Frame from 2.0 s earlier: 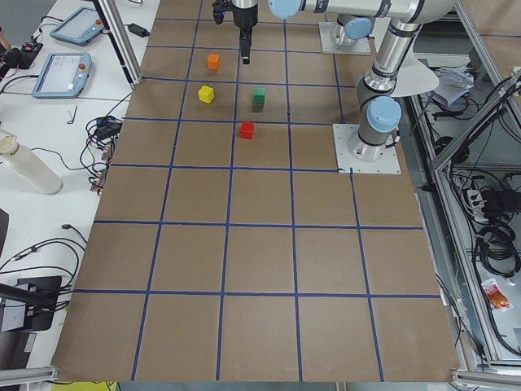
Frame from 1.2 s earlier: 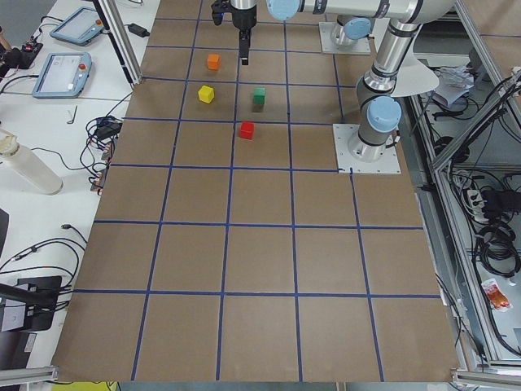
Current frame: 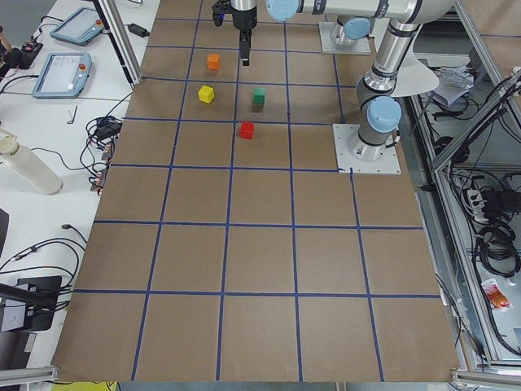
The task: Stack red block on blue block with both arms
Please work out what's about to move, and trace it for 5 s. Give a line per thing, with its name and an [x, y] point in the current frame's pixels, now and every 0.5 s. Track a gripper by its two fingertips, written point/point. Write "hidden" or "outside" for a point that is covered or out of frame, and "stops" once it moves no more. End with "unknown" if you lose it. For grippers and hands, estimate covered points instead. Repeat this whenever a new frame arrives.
red block: [247, 130] [247, 130] [247, 130] [247, 130] [247, 130] [245, 127] [231, 101] [233, 84] [234, 75] stops
robot's left gripper: [246, 66]/[248, 50] [247, 76]/[250, 60] [242, 108]/[248, 93] [244, 132]/[250, 117] [245, 140]/[250, 125] [244, 136]/[247, 128] [229, 108]/[231, 99] [227, 81]/[229, 73] [234, 82]/[236, 75] [229, 82]/[232, 69] [222, 73]/[226, 60]

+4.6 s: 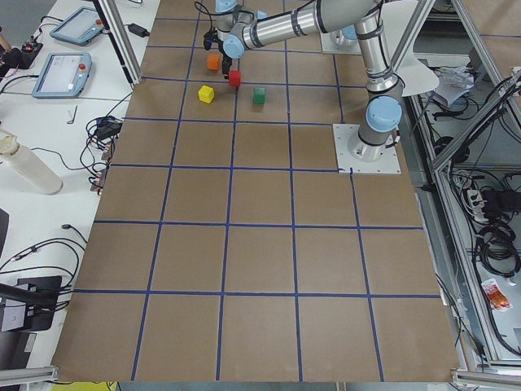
red block: [234, 78] [234, 78] [234, 78] [234, 78] [234, 78] [234, 78] [234, 78] [234, 72] [233, 64] [231, 56] hidden
robot's left gripper: [227, 80]/[230, 67] [222, 74]/[226, 60] [233, 66]/[237, 50] [241, 60]/[244, 44] stops
robot's right gripper: outside outside [235, 3]/outside [229, 33]/[230, 21] [230, 54]/[233, 43] [231, 72]/[233, 61] [234, 80]/[236, 69] [236, 83]/[237, 72] [236, 82]/[237, 75] [233, 67]/[234, 60] [234, 27]/[235, 21]

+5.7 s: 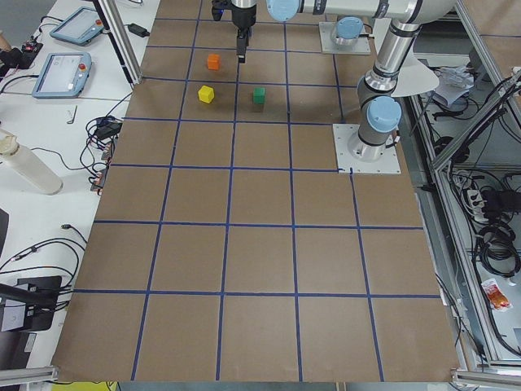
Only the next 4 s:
robot's right gripper: [244, 19]/[242, 13] [247, 23]/[244, 17] [248, 23]/[245, 17] [248, 23]/[245, 18] [248, 24]/[245, 17] [247, 18]/[243, 8] outside outside outside

